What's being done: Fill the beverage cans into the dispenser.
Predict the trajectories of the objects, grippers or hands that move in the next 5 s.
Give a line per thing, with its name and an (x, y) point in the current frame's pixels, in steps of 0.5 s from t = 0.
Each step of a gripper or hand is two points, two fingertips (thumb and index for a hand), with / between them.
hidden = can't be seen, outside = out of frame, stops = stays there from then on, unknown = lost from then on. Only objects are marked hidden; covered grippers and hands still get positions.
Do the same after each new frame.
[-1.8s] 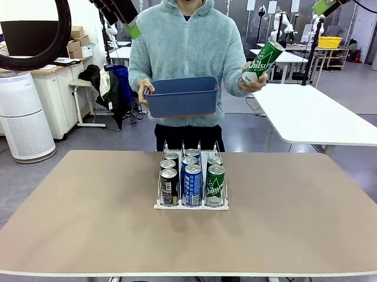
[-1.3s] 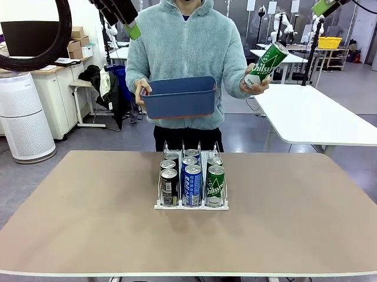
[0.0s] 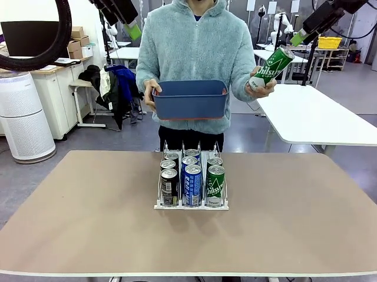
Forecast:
hand on the right: (258, 68)/(269, 85) (258, 66)/(269, 83) (257, 65)/(267, 83) (257, 65)/(266, 82) (256, 65)/(266, 83) (255, 65)/(265, 83) (253, 67)/(264, 84) (251, 69)/(263, 85) stops
robot's right gripper: (305, 42)/(294, 42) (296, 53)/(286, 54) (288, 59)/(279, 59) (279, 60)/(270, 60) (277, 59)/(270, 59) (275, 60)/(269, 60) stops

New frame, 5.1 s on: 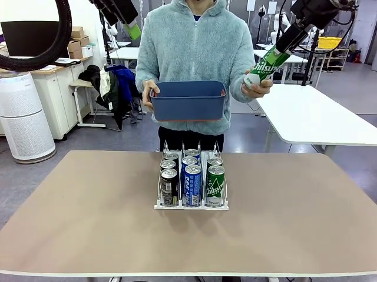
green cider can: (267, 67) (267, 67) (267, 68) (267, 68) (267, 68) (267, 68) (267, 68) (267, 68) (269, 71) (277, 85) (271, 129)
blue plastic bin: (188, 101) (187, 100) (183, 101) (187, 100) (192, 99) (195, 98) stops
hand on the left: (159, 92)/(151, 105) (158, 92)/(151, 105) (153, 93)/(147, 106) (158, 91)/(151, 105) (162, 89)/(156, 104) (165, 88)/(160, 103) stops
hand on the right: (250, 70)/(263, 84) (249, 70)/(263, 84) (251, 57)/(279, 90) (242, 69)/(260, 97) (233, 80)/(241, 104) (228, 87)/(230, 108) stops
robot's right gripper: (274, 62)/(269, 62) (274, 62)/(269, 62) (274, 62)/(269, 62) (274, 62)/(269, 62) (274, 62)/(269, 62) (274, 62)/(269, 62) (274, 62)/(269, 62) (274, 63)/(269, 62) (277, 62)/(272, 62) (287, 74)/(278, 77) (278, 120)/(270, 123)

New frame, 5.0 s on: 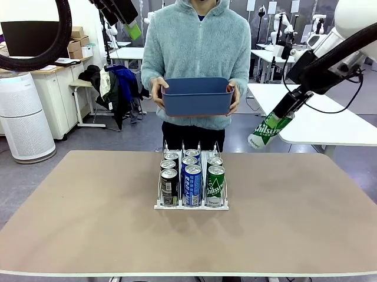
green cider can: (271, 129) (270, 130) (267, 136) (264, 152) (261, 169) (260, 173) (251, 178) (239, 184) (232, 189) (232, 192) (224, 185)
robot's right gripper: (278, 120)/(270, 123) (279, 121)/(271, 124) (275, 129)/(266, 132) (274, 145)/(261, 148) (271, 161)/(257, 166) (269, 165)/(256, 170) (267, 172)/(254, 178) (253, 176)/(240, 181) (240, 183)/(227, 187) (241, 185)/(227, 189) (233, 177)/(220, 181)

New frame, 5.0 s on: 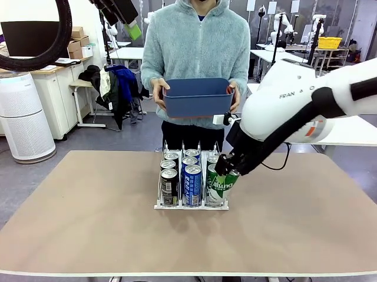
green cider can: (224, 185) (222, 180) (220, 179) (218, 184) stops
green cider can: (215, 184) (213, 179) stops
robot's right gripper: (233, 177)/(220, 181) (229, 172)/(217, 175) (226, 171)/(214, 175) (224, 176)/(212, 180) (225, 173)/(207, 179) (228, 169)/(209, 175) (227, 171)/(208, 177) (226, 147)/(208, 153) (230, 109)/(214, 113) (247, 74)/(234, 72) (268, 47)/(259, 44)

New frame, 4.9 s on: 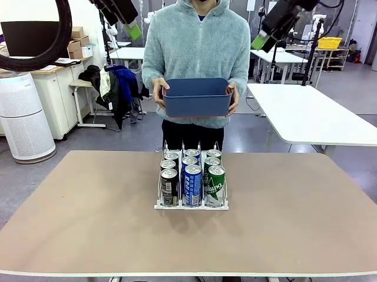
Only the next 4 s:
robot's right gripper: (264, 52)/(254, 49) (272, 44)/(264, 41) (274, 35)/(266, 32) (278, 16)/(269, 14) stops

